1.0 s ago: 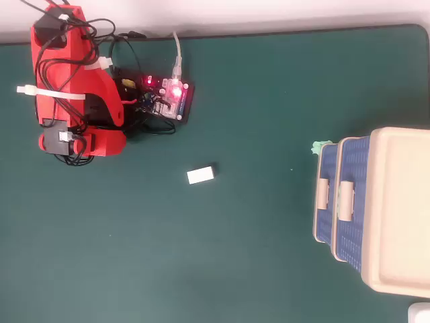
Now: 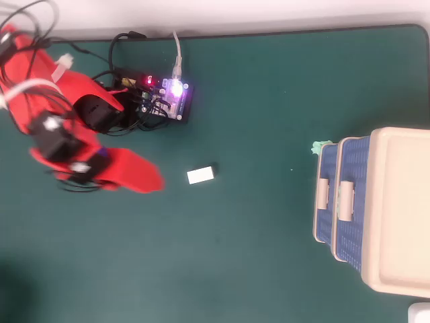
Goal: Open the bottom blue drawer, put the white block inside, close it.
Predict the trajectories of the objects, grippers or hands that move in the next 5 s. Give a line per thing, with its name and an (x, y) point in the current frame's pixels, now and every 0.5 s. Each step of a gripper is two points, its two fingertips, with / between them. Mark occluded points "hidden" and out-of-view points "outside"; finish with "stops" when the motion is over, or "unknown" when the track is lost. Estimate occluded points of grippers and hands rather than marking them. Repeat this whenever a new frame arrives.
white block: (201, 175) (201, 175) (201, 175) (201, 175) (201, 175) (201, 175) hidden (191, 171) stops
blue drawer with beige handle: (359, 196) (359, 196) (359, 196) (359, 196) (359, 196) (337, 196) (302, 195) stops
gripper: (164, 163)/(160, 185) (275, 175)/(283, 186) (308, 180)/(313, 182) (330, 186)/(333, 188) (329, 193)/(331, 194) (298, 200)/(299, 201) (260, 195)/(265, 199) (180, 183)/(194, 196) (172, 175)/(191, 183) (174, 169)/(193, 174) (177, 165)/(184, 166)

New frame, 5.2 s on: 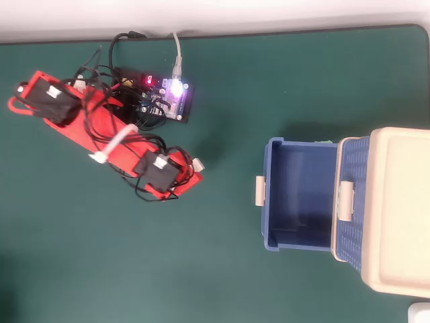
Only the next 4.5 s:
white block: (191, 170) (277, 197) (283, 196) (290, 195) (308, 194) hidden hidden hidden hidden hidden
blue drawer with beige handle: (302, 195) (302, 195) (302, 195) (302, 195) (320, 195) (352, 196) (359, 196) stops
gripper: (182, 169)/(189, 171) (266, 201)/(274, 204) (271, 186)/(292, 191) (225, 173)/(239, 192) (253, 179)/(267, 196) (305, 174)/(322, 188) (210, 184)/(219, 208) (133, 189)/(110, 191) (144, 139)/(123, 138) (144, 138)/(123, 138)

